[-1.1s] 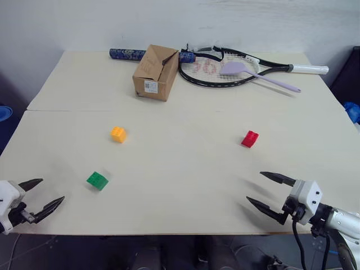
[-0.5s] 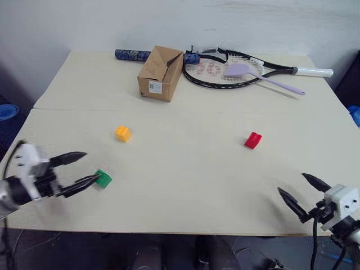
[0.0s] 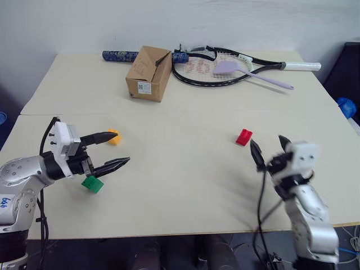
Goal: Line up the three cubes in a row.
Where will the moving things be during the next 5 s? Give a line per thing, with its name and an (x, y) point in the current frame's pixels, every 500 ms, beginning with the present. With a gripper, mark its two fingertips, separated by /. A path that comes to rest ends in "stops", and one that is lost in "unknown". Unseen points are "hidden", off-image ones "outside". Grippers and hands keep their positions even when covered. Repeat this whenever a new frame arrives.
red toy brick: (244, 137) (243, 137) (236, 136) (217, 144) (206, 173) (205, 173) (207, 174) stops
green toy brick: (92, 184) (92, 184) (89, 186) (90, 185) (92, 184) (92, 184) (94, 183) (108, 180) (135, 177) (162, 175) (175, 174)
left gripper: (119, 134)/(130, 158) (121, 136)/(134, 158) (119, 140)/(133, 163) (116, 146)/(129, 169) (117, 149)/(129, 173) (73, 165)/(90, 184) (25, 184)/(48, 195) (69, 186)/(87, 199) (112, 179)/(123, 191) (156, 171)/(159, 183) (162, 166)/(165, 180)
right gripper: (279, 135)/(251, 139) (258, 131)/(236, 130) (241, 133)/(228, 134) (209, 138)/(205, 149) (196, 168)/(199, 181) (209, 154)/(210, 182) (234, 160)/(231, 190) (237, 164)/(234, 195) (240, 165)/(237, 197) (244, 167)/(239, 199) (248, 165)/(240, 197)

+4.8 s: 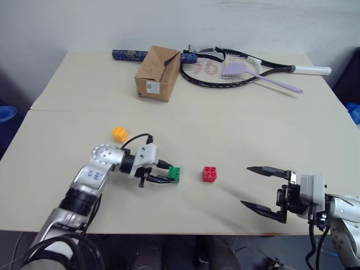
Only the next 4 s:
green toy brick: (174, 174) (176, 174) (177, 173) (181, 173) (177, 174) stops
yellow toy brick: (119, 134) (120, 134) (121, 134) (125, 133) (121, 134) (117, 134) (130, 159) (130, 171) (134, 172)
left gripper: (175, 168)/(175, 180) (142, 164)/(148, 180) (110, 160)/(121, 181) (75, 133)/(96, 139) (97, 123)/(118, 126) (111, 130)/(125, 133) (133, 152)/(137, 166) (135, 164)/(135, 179) (141, 165)/(139, 181)
right gripper: (246, 168)/(240, 201) (249, 161)/(240, 192) (253, 154)/(241, 183) (252, 144)/(238, 172) (248, 147)/(232, 173) (250, 154)/(233, 179) (250, 159)/(236, 184) (254, 158)/(242, 184) (242, 165)/(236, 195)

